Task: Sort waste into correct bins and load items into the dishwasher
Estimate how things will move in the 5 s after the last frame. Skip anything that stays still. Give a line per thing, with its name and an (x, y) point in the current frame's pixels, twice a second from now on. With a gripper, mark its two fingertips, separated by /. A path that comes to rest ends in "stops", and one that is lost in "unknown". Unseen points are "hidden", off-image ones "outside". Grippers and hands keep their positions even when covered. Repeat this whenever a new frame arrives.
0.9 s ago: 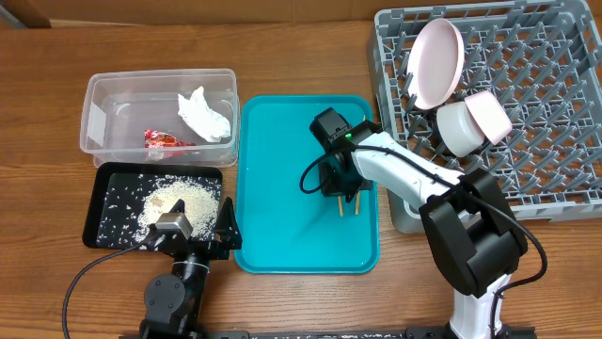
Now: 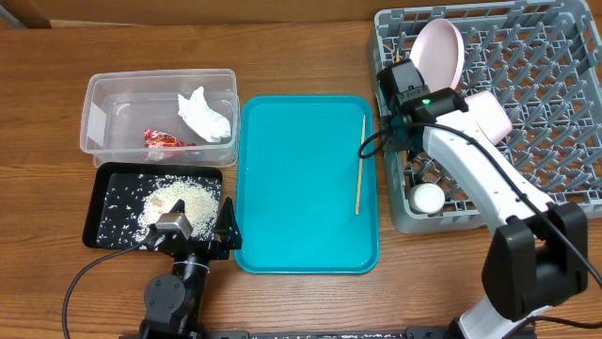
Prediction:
wooden chopstick: (360, 165) (360, 165) (360, 165) (366, 153) (412, 60) hidden hidden hidden hidden hidden hidden
robot's right gripper: (403, 136)/(413, 134) (349, 152)/(372, 147) (360, 182)/(372, 182) (360, 171)/(361, 171) (412, 114)/(413, 114) (375, 121)/(410, 116) (358, 176)/(415, 149) (429, 131)/(496, 119) (443, 172)/(497, 173) (452, 193)/(500, 200) (450, 185)/(497, 191)

